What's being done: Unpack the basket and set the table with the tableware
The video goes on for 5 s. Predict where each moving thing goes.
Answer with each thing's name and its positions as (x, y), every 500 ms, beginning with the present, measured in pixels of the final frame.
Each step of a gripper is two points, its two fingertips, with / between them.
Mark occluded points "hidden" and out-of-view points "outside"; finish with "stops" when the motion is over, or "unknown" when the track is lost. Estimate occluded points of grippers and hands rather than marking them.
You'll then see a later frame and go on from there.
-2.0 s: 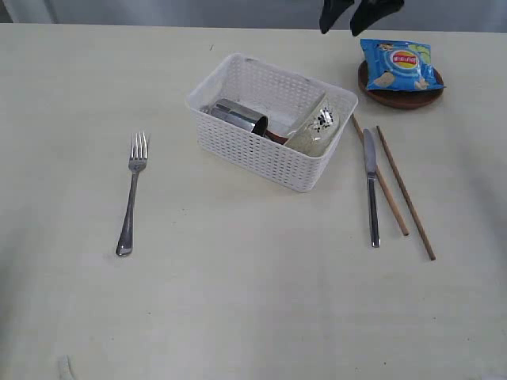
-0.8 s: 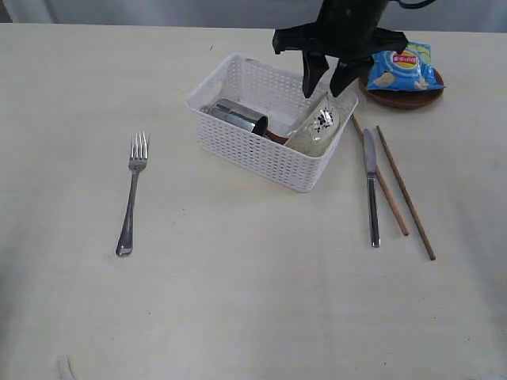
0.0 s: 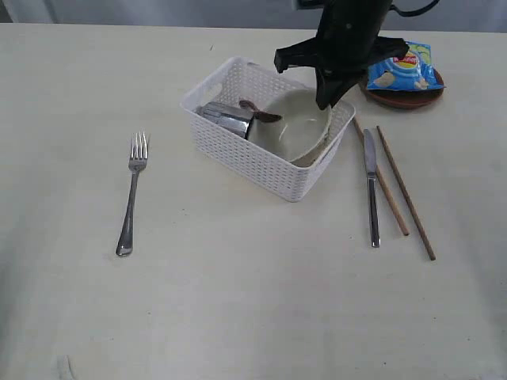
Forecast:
white ceramic bowl: (290, 129) (292, 78) (290, 63) (276, 28) (266, 122) (255, 216) (248, 254) stops
brown wooden spoon: (259, 112) (235, 108) (235, 108) (235, 108) (235, 108) (235, 108) (235, 108) (235, 108) (235, 108) (235, 108) (238, 76)
robot's right gripper: (321, 103)/(323, 103) (326, 55)/(329, 55) (333, 45)/(336, 45) outside (290, 215)/(292, 215) (293, 229)/(299, 229) (268, 189)/(296, 187) (238, 102)/(256, 81) (230, 119)/(250, 79) (231, 126)/(251, 93) (240, 97)/(244, 91)

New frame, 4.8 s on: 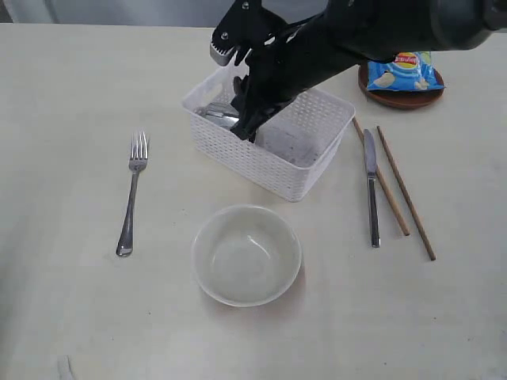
brown wooden spoon: (240, 93) (234, 50) hidden hidden (416, 131) (417, 196) (408, 185) (402, 184) stops
dark wooden chopstick: (406, 192) (406, 192) (406, 192) (406, 192) (406, 192) (406, 192) (415, 191) (421, 191) stops
robot's right gripper: (237, 108)/(245, 96) (237, 61)/(242, 55) outside (463, 24)/(473, 23) (402, 99)/(410, 99) (402, 148)/(408, 150) (379, 130)/(408, 134) (352, 155)/(378, 155) (362, 190)/(388, 188) (355, 193)/(380, 193) (363, 190)/(371, 190)

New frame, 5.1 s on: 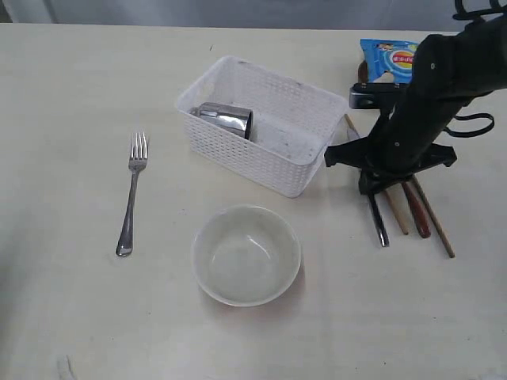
steel table knife: (368, 188) (290, 144) (211, 101) (170, 137) (130, 173) (95, 199) (100, 196) (102, 195) stops
robot's right gripper: (364, 187)/(372, 187) (356, 111)/(366, 112) (200, 106)/(211, 107) (75, 173)/(87, 174) (86, 192)/(96, 194) (91, 196)/(101, 198) (96, 191)/(105, 192) (97, 194)/(106, 195) (96, 193)/(107, 195) (76, 178)/(102, 182) (51, 57)/(88, 56)

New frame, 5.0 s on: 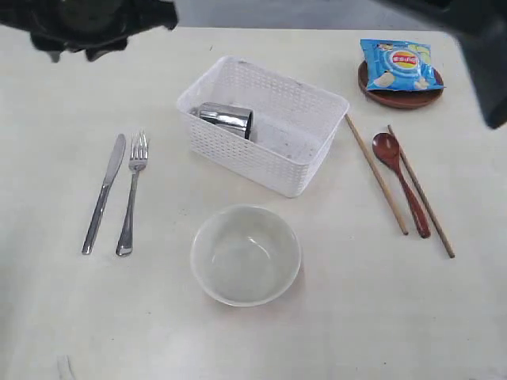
steel cup: (225, 121) (225, 121) (225, 121) (225, 121) (225, 120) (214, 112) (214, 112) (214, 112) (251, 109) (273, 106) (273, 106)
white plastic basket: (262, 125) (262, 125) (262, 125) (262, 125) (262, 125) (250, 116) (250, 116) (250, 116) (286, 115) (307, 115) (307, 115)
robot's right gripper: (51, 57)/(88, 56) (168, 14)/(198, 2) (287, 86)/(313, 82) (253, 106)/(275, 111) (232, 116)/(251, 123) (238, 111)/(238, 111) (239, 74)/(258, 85) (227, 104)/(228, 104) (293, 101)/(293, 101) (291, 84)/(298, 87) (272, 92)/(298, 104)

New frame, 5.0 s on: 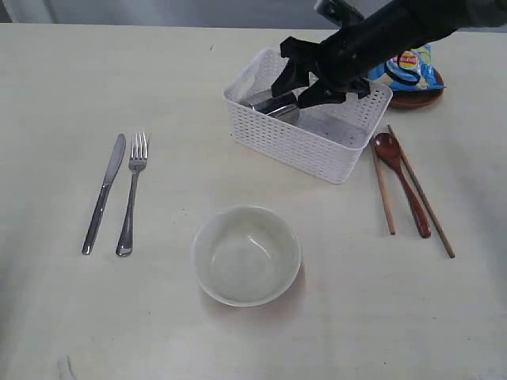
steel cup: (273, 106) (270, 108) (273, 94) (234, 40) (167, 59) (130, 77) (137, 80) (136, 90) (137, 94) stops
robot's right gripper: (272, 92)/(298, 104) (257, 87)/(274, 97) (264, 77)/(266, 78) (231, 13)/(236, 13) (91, 73)/(96, 70) (108, 80)/(112, 77) (112, 84)/(116, 82) (114, 97)/(118, 95) (114, 100)/(118, 97) (116, 106)/(119, 104) (106, 107)/(123, 96)

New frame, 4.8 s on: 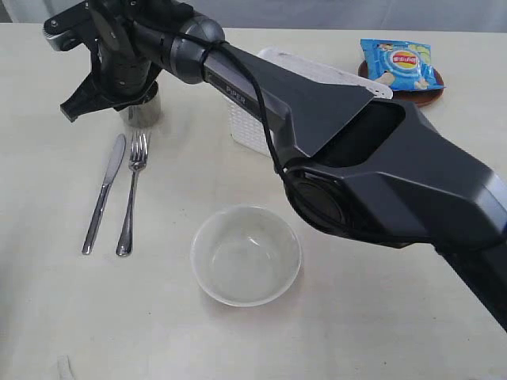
robot's right gripper: (116, 106)/(119, 103) (97, 96)/(115, 85) (83, 44)/(96, 37) outside outside outside (367, 21)/(367, 21) (420, 155)/(426, 155) (407, 171)/(433, 168) (405, 177)/(430, 173) (397, 190)/(420, 188)

